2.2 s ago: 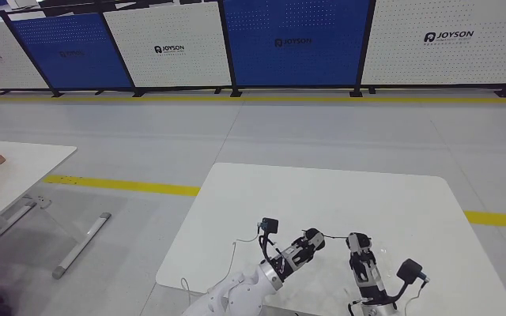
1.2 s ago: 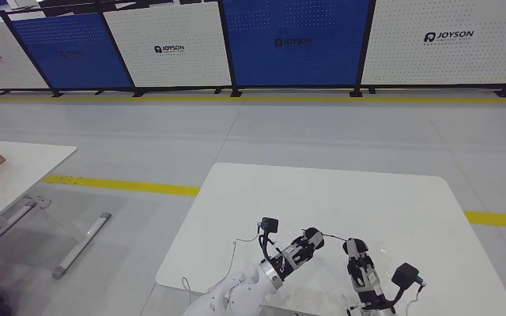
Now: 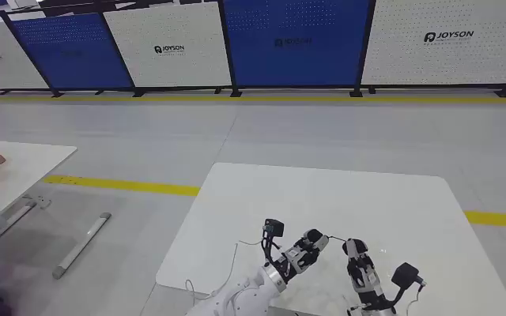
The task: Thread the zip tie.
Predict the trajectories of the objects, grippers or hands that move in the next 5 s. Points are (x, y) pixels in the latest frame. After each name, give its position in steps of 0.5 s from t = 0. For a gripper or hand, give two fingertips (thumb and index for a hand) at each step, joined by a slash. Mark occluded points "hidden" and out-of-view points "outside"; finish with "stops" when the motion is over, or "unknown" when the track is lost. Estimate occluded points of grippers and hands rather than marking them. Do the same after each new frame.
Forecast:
robot's left gripper: (323, 233)/(329, 236) (328, 234)/(328, 234) (332, 238)/(333, 238) (335, 240)/(335, 241) (325, 235)/(340, 243) (329, 237)/(329, 237) (333, 241)/(334, 241) (332, 239)/(332, 239) (321, 228)/(321, 228) (321, 226)/(321, 226) (318, 223)/(318, 223)
robot's right gripper: (348, 238)/(348, 238) (347, 239)/(347, 239) (346, 239)/(346, 239) (345, 239)/(345, 239) (348, 240)/(348, 240) (350, 240)/(350, 240) (347, 239)/(347, 239) (345, 238)/(345, 238) (341, 250)/(363, 241) (346, 254)/(374, 242) (341, 249)/(381, 235)

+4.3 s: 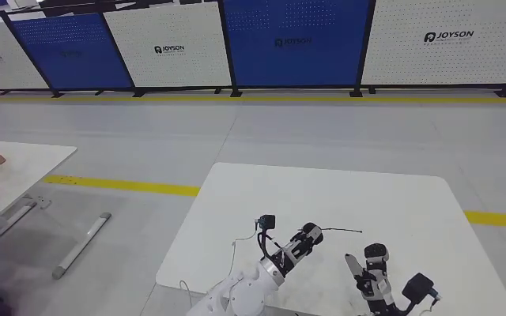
black zip tie: (330, 229) (330, 229) (330, 229) (330, 228) (335, 230) (338, 232) (337, 233) stops
robot's left gripper: (321, 226)/(321, 226) (319, 224)/(319, 224) (321, 225)/(321, 225) (324, 223)/(324, 223) (329, 226)/(329, 226) (330, 228)/(330, 228) (332, 230)/(332, 230) (332, 231)/(332, 231) (336, 232)/(336, 232) stops
robot's right gripper: (346, 255)/(373, 243) (339, 253)/(376, 238) (340, 247)/(382, 234) (333, 248)/(377, 232) (332, 241)/(359, 230) (332, 237)/(346, 230) (334, 235)/(342, 231) (338, 233)/(338, 232) (337, 233)/(337, 233) (333, 236)/(333, 236) (333, 236)/(334, 236)

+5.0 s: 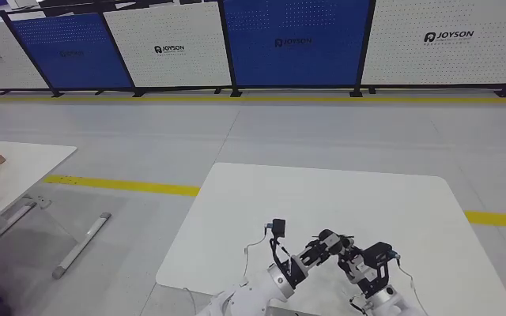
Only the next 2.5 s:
black zip tie: (337, 236) (338, 235) (338, 236) (338, 236) (337, 237) (322, 231)
robot's left gripper: (339, 233)/(339, 233) (338, 231)/(338, 231) (338, 233)/(338, 232) (338, 232)/(338, 232) (340, 235)/(340, 235) (324, 225)/(324, 225)
robot's right gripper: (333, 236)/(334, 236) (325, 248)/(357, 232) (326, 242)/(350, 230) (335, 235)/(335, 235) (332, 236)/(333, 236) (360, 240)/(386, 231)

